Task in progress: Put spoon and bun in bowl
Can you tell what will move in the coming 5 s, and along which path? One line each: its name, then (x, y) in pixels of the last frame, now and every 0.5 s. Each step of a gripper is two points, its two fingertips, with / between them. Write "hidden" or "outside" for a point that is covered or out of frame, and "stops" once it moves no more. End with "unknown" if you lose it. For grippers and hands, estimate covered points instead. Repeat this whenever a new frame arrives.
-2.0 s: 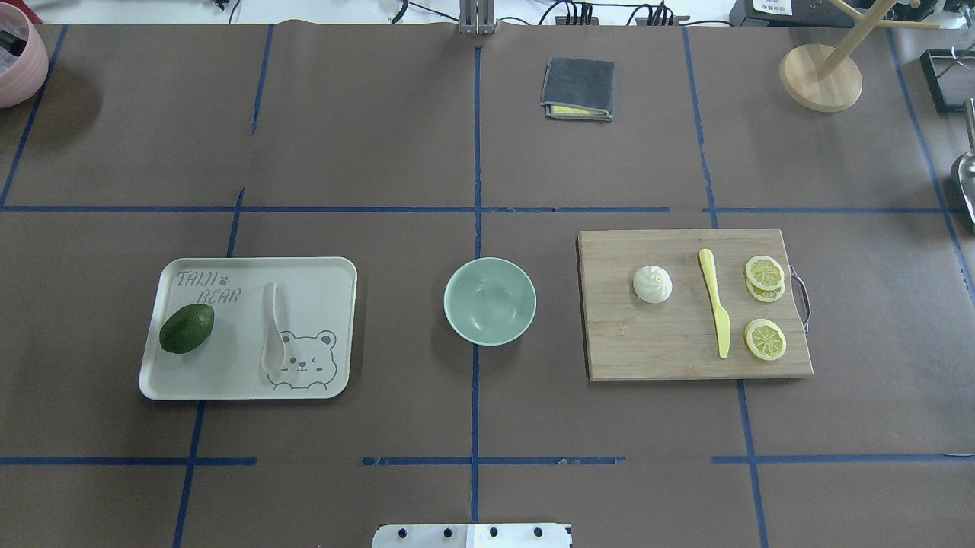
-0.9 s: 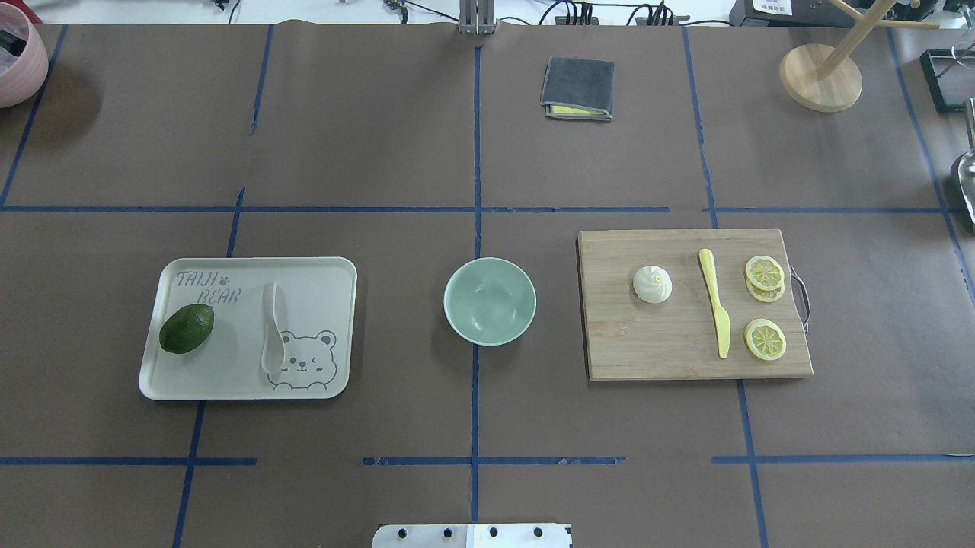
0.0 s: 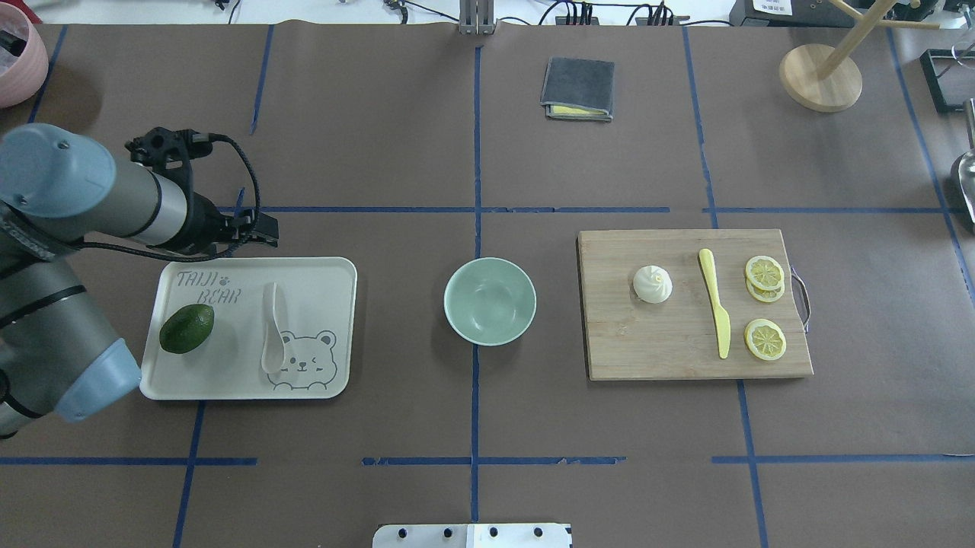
white ceramic spoon: (273, 329) (273, 329) (273, 329) (273, 329) (273, 329) (302, 311) (331, 294) (402, 263) (468, 282) (485, 288) (487, 289)
robot's left gripper: (210, 246)/(267, 239) (243, 277)/(295, 269) (254, 301)/(300, 293) (258, 310)/(297, 303) (263, 312)/(283, 308) (269, 307)/(279, 305) (328, 257)/(339, 254) (405, 229)/(414, 224) (449, 252)/(458, 247) (464, 258)/(480, 250) (419, 232)/(468, 205)
robot's right gripper: outside outside outside outside outside outside (889, 141)/(948, 149) (793, 140)/(854, 148) (723, 169)/(783, 178) (695, 190)/(755, 200) (656, 233)/(715, 239)

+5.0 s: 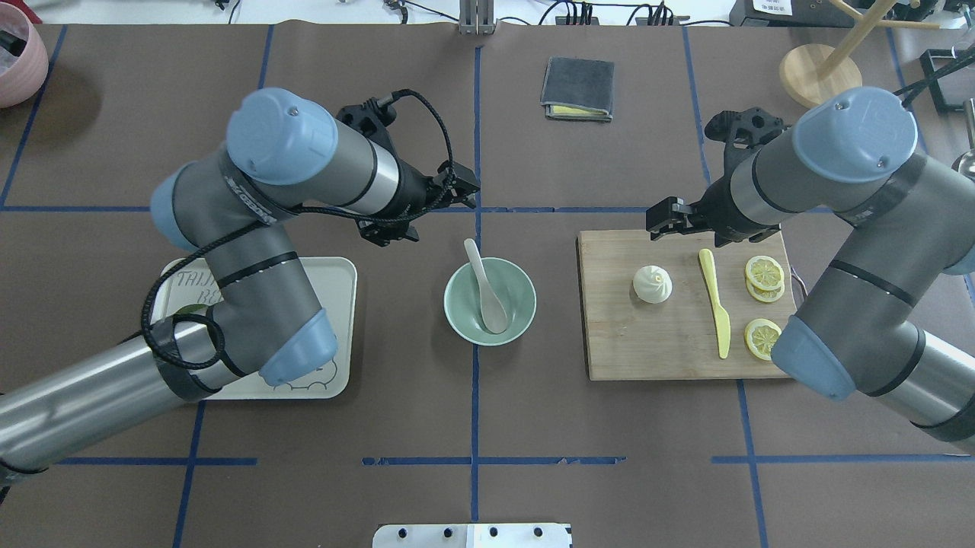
white round bun: (652, 285) (652, 285) (652, 285) (652, 285) (652, 285) (646, 282) (600, 266) (555, 249) (494, 276) (499, 293) (504, 311)
robot's left gripper: (419, 232)/(468, 205) (312, 169)/(374, 143) (214, 122)/(281, 100) (183, 119)/(251, 100) (183, 119)/(251, 101) (182, 120)/(250, 102) (156, 112)/(226, 100) (47, 100)/(122, 110) outside/(30, 112) outside outside
robot's right gripper: (656, 233)/(715, 239) (639, 261)/(696, 266) (620, 295)/(675, 295) (622, 290)/(675, 290) (635, 274)/(686, 276) (645, 278)/(667, 279) (640, 263)/(649, 263) (563, 231)/(569, 232) (495, 261)/(502, 262) (470, 264)/(509, 268) (454, 255)/(515, 264)

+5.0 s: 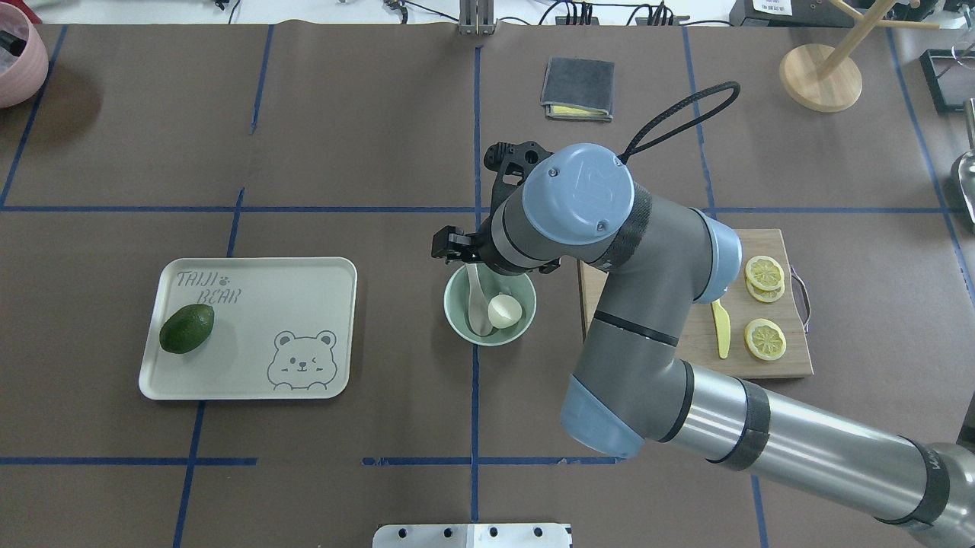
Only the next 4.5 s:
robot's right gripper: (454, 255)/(515, 264) (527, 207)/(589, 214) (675, 155)/(738, 155) (858, 153)/(917, 144) outside outside outside outside outside outside

